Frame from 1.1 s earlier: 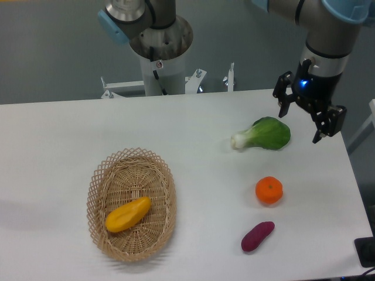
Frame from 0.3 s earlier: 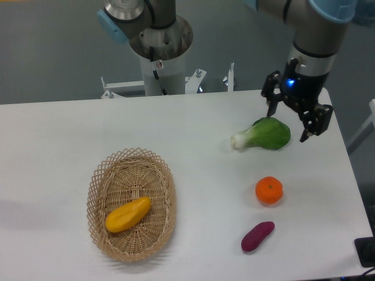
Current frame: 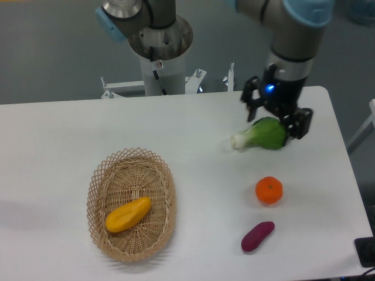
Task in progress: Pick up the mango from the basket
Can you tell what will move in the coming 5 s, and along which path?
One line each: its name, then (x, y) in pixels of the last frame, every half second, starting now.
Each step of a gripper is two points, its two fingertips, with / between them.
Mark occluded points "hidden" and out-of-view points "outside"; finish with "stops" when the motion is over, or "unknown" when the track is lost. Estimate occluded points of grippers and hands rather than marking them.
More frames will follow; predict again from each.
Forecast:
yellow mango: (128, 214) (128, 214) (128, 214) (128, 214) (128, 214) (128, 214) (129, 215) (130, 215) (136, 213) (179, 194) (231, 166)
gripper: (286, 141)/(254, 119) (218, 180)/(182, 164) (163, 211)/(132, 194) (144, 222)/(122, 198) (133, 226)/(111, 204) (133, 229)/(110, 208) (132, 234)/(110, 215) (129, 231)/(118, 221) (130, 230)/(120, 220) (175, 213)/(162, 202) (230, 182)/(216, 170)

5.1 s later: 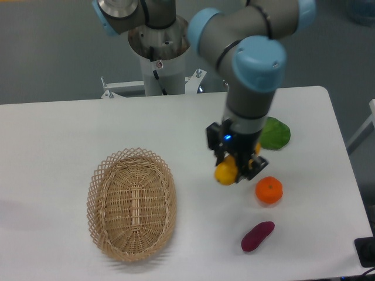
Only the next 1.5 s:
yellow mango: (237, 163) (270, 144) (283, 139) (285, 138)
gripper: (235, 178)/(221, 166) (270, 158)/(255, 147) (281, 155)/(267, 143) (283, 153)/(269, 141)

